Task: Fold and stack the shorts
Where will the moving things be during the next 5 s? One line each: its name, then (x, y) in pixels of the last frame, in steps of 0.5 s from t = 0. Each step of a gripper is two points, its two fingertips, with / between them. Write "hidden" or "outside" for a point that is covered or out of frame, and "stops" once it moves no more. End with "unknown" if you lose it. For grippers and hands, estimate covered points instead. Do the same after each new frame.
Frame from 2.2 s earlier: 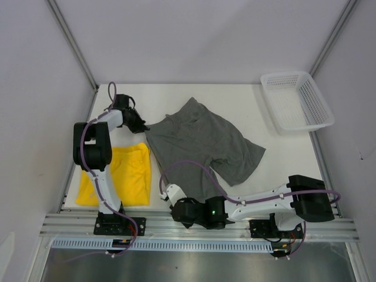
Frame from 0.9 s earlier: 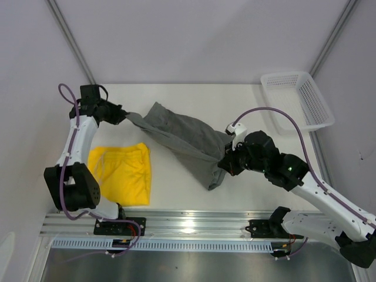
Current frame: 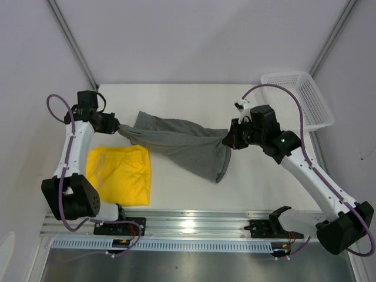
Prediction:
grey shorts: (186, 145) (183, 141) (182, 140) (184, 141) (186, 142) (186, 141) (186, 137) (186, 137) (186, 137) (186, 137) (193, 135)
robot's left gripper: (119, 126)/(119, 126) (120, 124)/(120, 124) (124, 119)/(124, 119) (124, 127)/(124, 127) (125, 129)/(125, 129) (129, 123)/(129, 123) (133, 119)/(133, 119) (133, 117)/(135, 99) (132, 112)/(141, 96) (138, 121)/(149, 109) (137, 122)/(149, 110)
robot's right gripper: (223, 141)/(223, 141) (218, 121)/(218, 121) (218, 120)/(218, 120) (218, 137)/(218, 137) (224, 140)/(224, 140) (224, 127)/(224, 127) (222, 115)/(222, 115) (222, 117)/(230, 121) (224, 123)/(238, 128) (221, 141)/(234, 147) (228, 144)/(228, 144)

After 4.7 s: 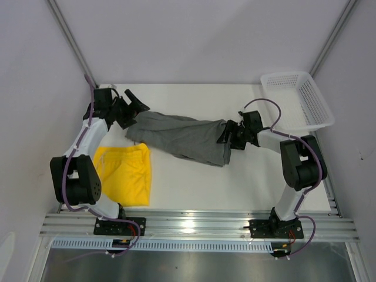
grey shorts: (186, 137) (197, 135) (200, 134) (200, 135) (210, 138) (219, 140) (219, 140) (219, 140) (214, 135) stops
robot's left gripper: (137, 121)/(149, 109) (137, 124)/(150, 112) (145, 124)/(159, 115) (148, 112)/(161, 104) (151, 120)/(163, 111) (163, 119)/(175, 114) (165, 130)/(174, 126) (171, 127)/(175, 124) (171, 126)/(172, 125) (166, 127)/(170, 124) (168, 122)/(170, 120)
robot's right gripper: (218, 142)/(228, 146) (239, 138)/(239, 138) (223, 126)/(234, 129) (197, 136)/(201, 137) (215, 151)/(215, 151) (206, 134)/(210, 135) (193, 133)/(196, 134) (181, 126)/(184, 128) (177, 123)/(180, 125) (178, 119)/(183, 120) (194, 117)/(201, 115)

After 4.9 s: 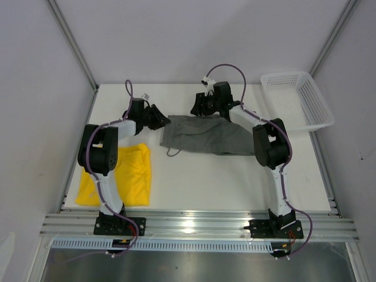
robot's left gripper: (167, 124)/(170, 121) (169, 121)/(169, 121) (168, 122)/(168, 122) (168, 122)/(168, 122) (168, 122)/(168, 122) (169, 121)/(169, 121) (165, 123)/(165, 123) (163, 122)/(163, 122) (163, 123)/(163, 123) (163, 122)/(163, 122) (155, 131)/(166, 124)
robot's right gripper: (191, 113)/(198, 111) (193, 125)/(200, 122) (191, 125)/(198, 122) (184, 125)/(191, 121) (188, 124)/(188, 124) (185, 111)/(185, 111) (181, 117)/(188, 113) (193, 105)/(199, 104) (182, 121)/(182, 121) (188, 123)/(191, 124) (172, 128)/(176, 129)

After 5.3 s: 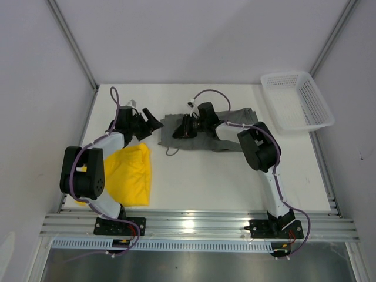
grey shorts: (211, 131) (223, 128) (224, 127) (224, 127) (225, 127) (226, 129) (221, 134) (211, 137) (197, 146) (191, 153) (190, 153)
robot's left gripper: (152, 133)/(163, 125) (167, 144)/(177, 137) (174, 147)/(182, 138) (180, 140)/(186, 130) (182, 132)/(187, 125) (185, 129)/(185, 129) (179, 129)/(179, 129) (167, 127)/(167, 127) (157, 125)/(157, 125) (155, 127)/(155, 127) (154, 127)/(154, 127)
robot's right gripper: (174, 136)/(175, 137) (193, 137)/(193, 137) (195, 137)/(195, 137) (195, 138)/(195, 138) (195, 138)/(195, 138) (194, 139)/(194, 139) (204, 135)/(205, 135) (205, 141)/(205, 141) (180, 154)/(180, 154) (182, 149)/(182, 149) (178, 141)/(178, 141)

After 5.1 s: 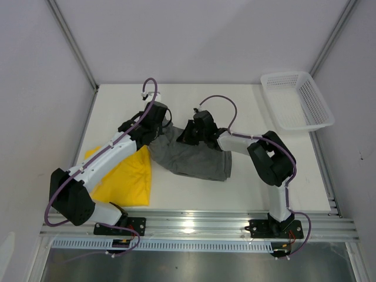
grey shorts: (190, 153) (190, 152) (191, 150) (193, 150) (195, 151) stops
robot's left gripper: (154, 127)/(154, 127) (157, 128)/(157, 128) (160, 124)/(160, 124) (167, 124)/(167, 124) (178, 124)/(178, 124) (195, 135)/(195, 135) (202, 139)/(202, 139) (201, 143)/(221, 142) (185, 126)/(205, 123) (175, 122)/(193, 122) (167, 118)/(185, 117)
robot's right gripper: (178, 140)/(178, 140) (176, 141)/(176, 141) (180, 132)/(183, 134) (217, 139)/(228, 143) (220, 153)/(228, 155) (221, 153)/(226, 155) (220, 153)/(225, 155) (222, 152)/(229, 154) (227, 148)/(241, 153) (208, 160)/(222, 174) (194, 162)/(203, 179)

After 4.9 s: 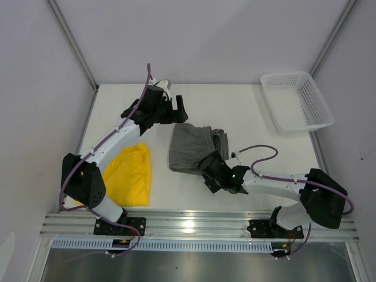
grey shorts: (197, 150) (198, 149) (204, 150) (215, 152) (222, 150) (222, 150) (223, 147) (220, 148) (211, 154) (194, 157) (175, 152)
robot's left gripper: (169, 118)/(187, 117) (161, 121)/(180, 120) (161, 123)/(180, 121) (173, 130)/(190, 129) (193, 135)/(208, 136) (196, 139)/(210, 138) (204, 139)/(215, 137) (212, 142)/(212, 142) (199, 149)/(199, 149) (183, 150)/(183, 150) (147, 140)/(147, 140)
robot's right gripper: (196, 164)/(206, 180) (192, 161)/(199, 177) (207, 163)/(207, 163) (244, 162)/(245, 164) (233, 154)/(249, 160) (239, 156)/(243, 158) (241, 153)/(243, 154) (239, 153)/(241, 154) (228, 159)/(229, 159) (215, 164)/(216, 164) (178, 147)/(180, 147)

